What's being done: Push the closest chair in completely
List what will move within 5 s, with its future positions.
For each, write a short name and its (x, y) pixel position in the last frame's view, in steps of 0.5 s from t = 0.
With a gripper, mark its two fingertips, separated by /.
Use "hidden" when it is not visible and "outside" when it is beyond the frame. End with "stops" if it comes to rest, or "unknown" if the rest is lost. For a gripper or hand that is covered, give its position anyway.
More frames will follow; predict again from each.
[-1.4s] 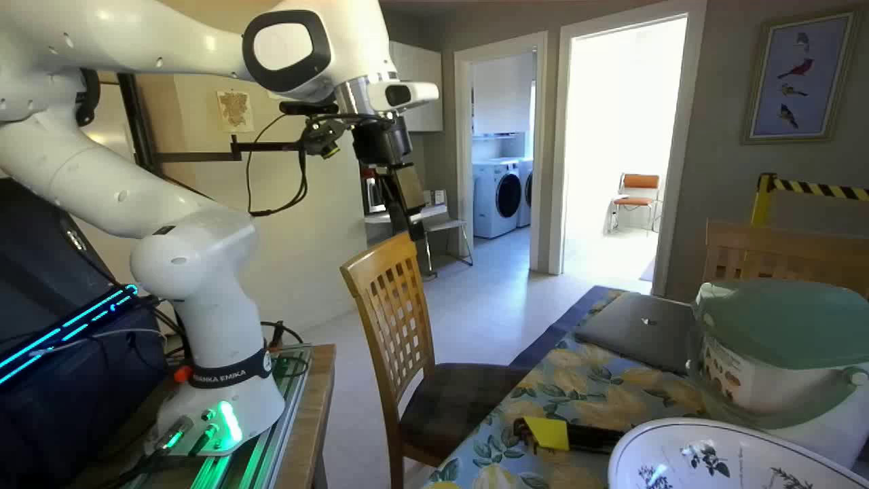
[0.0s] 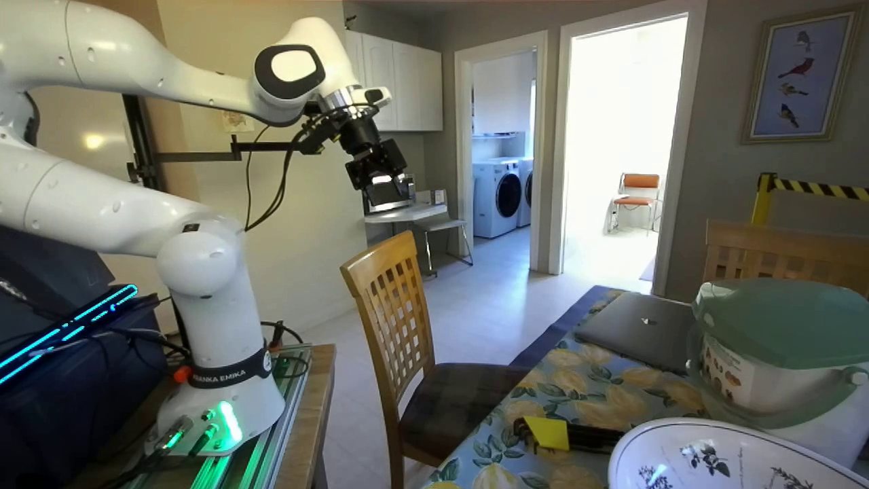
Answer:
gripper: (404, 194)/(379, 204) (382, 198)/(355, 209) (379, 202)/(352, 211) (365, 226)/(337, 232) (367, 231)/(341, 238) (379, 229)/(354, 237) (378, 231)/(353, 239) (386, 238)/(361, 245) (384, 249)/(363, 254) (379, 250)/(371, 253) (379, 250)/(372, 252)

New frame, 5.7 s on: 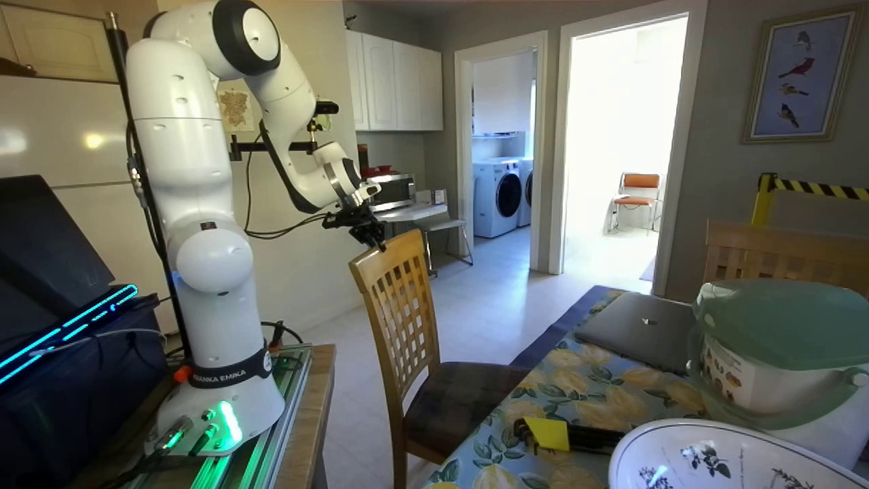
wooden lattice-back chair: (434, 384) (453, 380) (468, 380) (482, 385) (496, 390) (509, 394) (520, 397) (523, 397) (529, 393) (547, 380) (551, 377)
gripper: (385, 250)/(378, 251) (410, 241)/(404, 241) (427, 241)/(421, 241) (443, 244)/(436, 244) (459, 250)/(452, 249) (473, 253)/(467, 252) (489, 257)/(483, 258) (487, 265)/(480, 265) (496, 262)/(488, 263) (524, 259)/(516, 261) (523, 262)/(515, 264)

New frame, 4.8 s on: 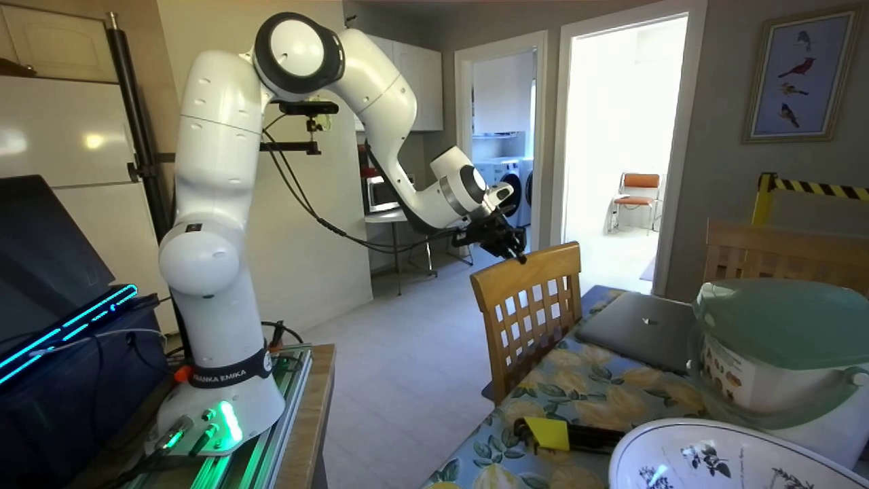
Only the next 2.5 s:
gripper: (524, 262)/(516, 264) (523, 263)/(515, 265) (524, 265)/(515, 267) (516, 280)/(493, 282) (508, 252)/(481, 250) (486, 223)/(468, 219)

